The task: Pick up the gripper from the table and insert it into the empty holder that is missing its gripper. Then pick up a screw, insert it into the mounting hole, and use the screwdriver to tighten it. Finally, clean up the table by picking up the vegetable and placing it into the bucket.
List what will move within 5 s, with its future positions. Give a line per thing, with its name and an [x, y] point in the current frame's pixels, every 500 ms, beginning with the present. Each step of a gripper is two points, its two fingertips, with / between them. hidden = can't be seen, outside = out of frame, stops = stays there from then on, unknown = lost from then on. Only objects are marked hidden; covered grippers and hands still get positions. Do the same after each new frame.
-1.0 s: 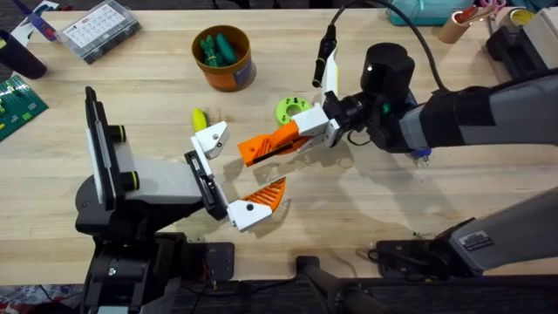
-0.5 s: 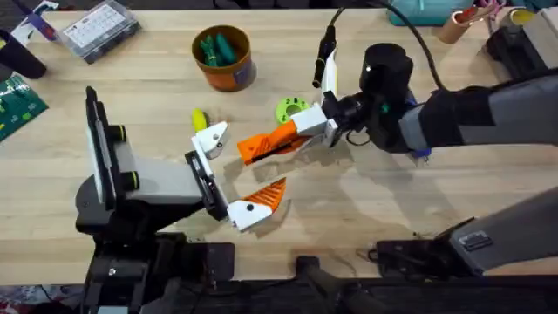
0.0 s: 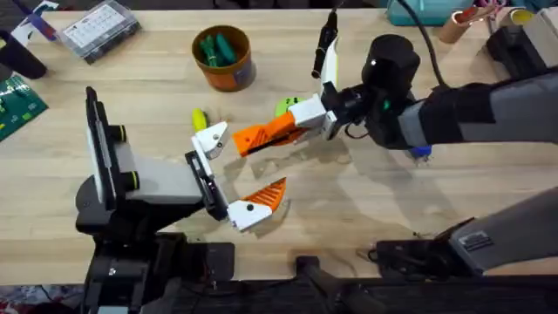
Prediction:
orange gripper finger piece: [255, 138] [243, 138] [242, 137] [240, 137] [233, 134] [230, 133] [226, 132] [226, 132] [227, 133] [228, 134] [232, 136]
robot's right gripper: [269, 137]/[269, 137] [258, 135]/[258, 135] [256, 135]/[256, 135] [252, 135]/[252, 135] [246, 132]/[246, 132] [236, 132]/[236, 132] [229, 128]/[229, 128] [229, 128]/[229, 128] [224, 125]/[227, 130] [224, 121]/[229, 130] [225, 117]/[232, 130]

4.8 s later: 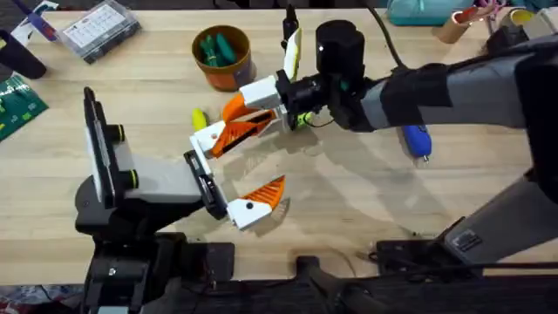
orange gripper finger piece: [231, 136] [233, 137] [233, 137] [230, 136] [228, 135] [225, 133] [217, 130] stops
robot's left gripper: [259, 135]/[284, 177] [260, 136]/[285, 179] [260, 136]/[285, 179] [260, 136]/[285, 179] [259, 135]/[284, 176] [255, 132]/[282, 171] [251, 128]/[280, 165] [242, 121]/[274, 155] stops
robot's right gripper: [225, 118]/[231, 129] [234, 116]/[240, 130] [244, 123]/[248, 137] [247, 132]/[247, 132] [244, 134]/[244, 134] [239, 129]/[239, 129] [233, 123]/[233, 123] [223, 122]/[223, 122] [221, 122]/[222, 123] [218, 123]/[221, 127] [215, 126]/[220, 132]

